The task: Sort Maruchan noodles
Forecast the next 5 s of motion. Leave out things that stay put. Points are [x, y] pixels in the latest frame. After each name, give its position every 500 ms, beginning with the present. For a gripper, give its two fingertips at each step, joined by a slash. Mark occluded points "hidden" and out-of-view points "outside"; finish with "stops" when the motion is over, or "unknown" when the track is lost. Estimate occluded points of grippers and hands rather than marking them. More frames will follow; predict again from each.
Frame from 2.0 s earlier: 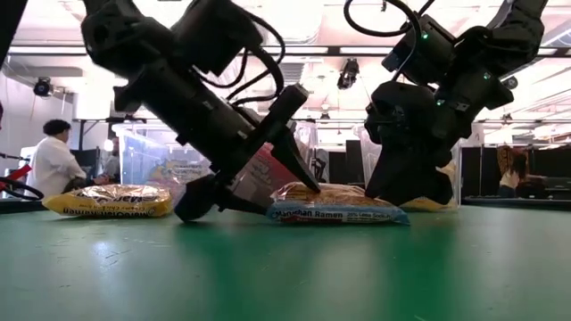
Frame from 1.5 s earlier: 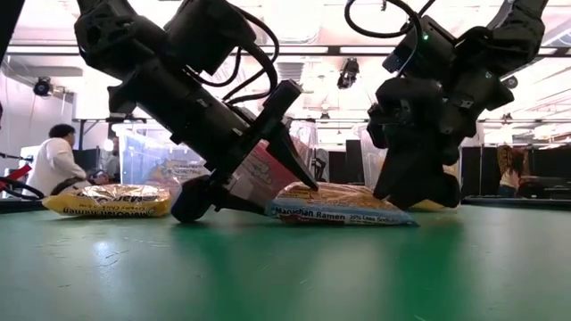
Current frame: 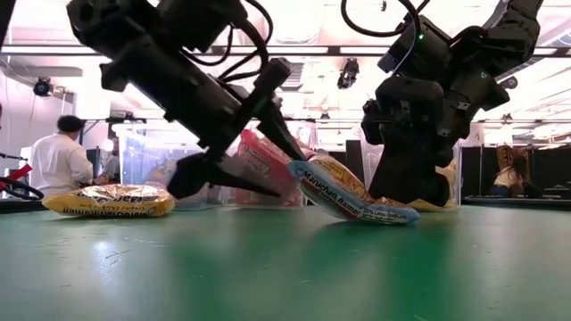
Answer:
blue Maruchan ramen packet: [349, 192] [351, 189] [354, 185] [357, 183] [352, 189] [354, 192] [361, 193] [359, 185] [294, 104] [211, 72] [176, 122]
robot's left gripper: [283, 191]/[306, 168] [304, 185]/[325, 160] [317, 166]/[335, 138] [324, 158]/[341, 128] [323, 170]/[340, 143] [338, 187]/[356, 161] [346, 185]/[353, 175] [337, 169]/[342, 160] [278, 96]/[283, 88] [206, 62]/[210, 59] [170, 108]/[174, 107]
robot's right gripper: [391, 236]/[397, 244] [399, 251]/[404, 257] [401, 252]/[406, 258] [401, 252]/[406, 258] [404, 253]/[409, 259] [407, 254]/[411, 261] [417, 246]/[420, 254] [414, 159]/[415, 173] [404, 155]/[406, 167] [416, 211]/[418, 219] [410, 203]/[411, 211]

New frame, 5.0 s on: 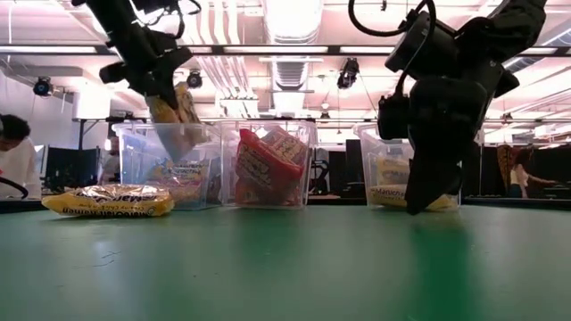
blue Maruchan ramen packet: [176, 122] [176, 141] [170, 157] [163, 160] stops
yellow Maruchan ramen packet: [110, 202] [110, 202] [110, 202] [110, 202] [110, 202] [110, 202] [113, 202] [195, 202] [275, 202] [288, 202] [287, 195]
robot's left gripper: [170, 108]/[174, 107] [168, 121]/[171, 120] [164, 135]/[168, 136] [179, 98]/[190, 97] [189, 90]/[200, 82] [106, 168]/[125, 164] [103, 185]/[123, 182] [169, 191]/[189, 189] [257, 194]/[277, 185] [250, 164]/[269, 153] [227, 206]/[249, 199]
robot's right gripper: [410, 203]/[411, 211] [411, 203]/[411, 211] [413, 204]/[413, 212] [412, 204]/[412, 212] [411, 204]/[412, 212] [406, 205]/[407, 212] [404, 205]/[404, 211] [401, 203]/[403, 210] [379, 186]/[383, 196] [339, 155]/[344, 166] [338, 169]/[346, 179]

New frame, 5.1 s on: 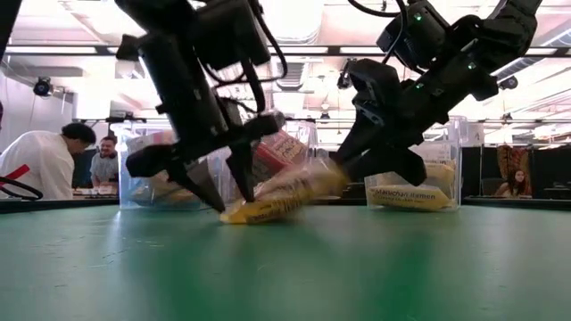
yellow Maruchan ramen packet: [286, 193] [285, 192] [283, 191] [282, 191] [282, 192] [283, 193] [285, 195] [305, 184] [333, 159] [358, 144] [382, 132]
robot's left gripper: [226, 214]/[248, 208] [220, 228]/[242, 223] [215, 230]/[237, 226] [210, 239]/[226, 237] [210, 239]/[227, 237] [215, 239]/[231, 236] [217, 236]/[233, 233] [218, 199]/[234, 193] [206, 188]/[223, 182] stops
robot's right gripper: [337, 166]/[345, 177] [333, 155]/[345, 176] [317, 139]/[334, 168] [319, 141]/[337, 170] [321, 144]/[340, 175] [302, 171]/[323, 199] [298, 181]/[313, 200] [320, 183]/[326, 191] [349, 133]/[350, 137] [346, 104]/[346, 104] [362, 67]/[362, 68]

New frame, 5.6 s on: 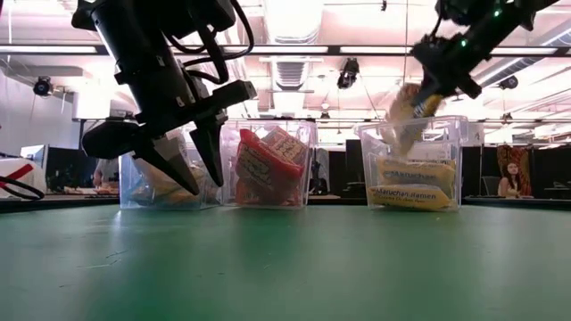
yellow Maruchan ramen packet: [410, 119] [421, 142] [424, 146] [425, 149] [424, 151] stops
robot's left gripper: [201, 192]/[218, 186] [201, 193]/[218, 186] [202, 192]/[219, 186] [204, 191]/[220, 184] [210, 181]/[226, 174] [203, 94]/[214, 87] [164, 60]/[170, 51] [176, 50]/[175, 35] [177, 80]/[177, 67] [175, 93]/[177, 82] [175, 106]/[179, 96]
robot's right gripper: [413, 100]/[413, 100] [424, 135]/[424, 135] [427, 141]/[427, 141] [428, 141]/[429, 141] [424, 128]/[430, 127] [405, 62]/[411, 67] [441, 33]/[447, 44] [446, 40]/[449, 54] [452, 70]/[451, 88] [439, 94]/[438, 110] [435, 100]/[434, 115]

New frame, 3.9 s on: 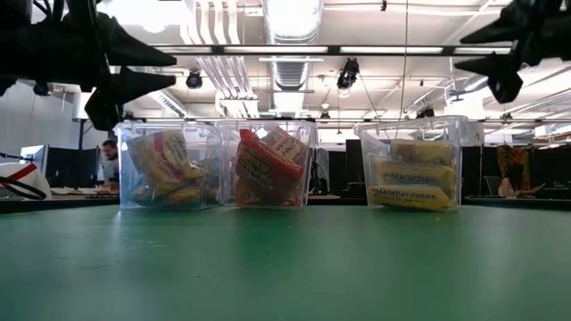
robot's left gripper: [177, 77]/[177, 64] [175, 91]/[178, 79] [175, 102]/[178, 92] [175, 130]/[179, 123] [168, 90]/[171, 79] [157, 51]/[157, 36] [146, 34]/[144, 19] [135, 24]/[132, 9] [127, 20]/[123, 5] stops
robot's right gripper: [449, 59]/[447, 77] [440, 85]/[439, 102] [435, 99]/[434, 115] stops

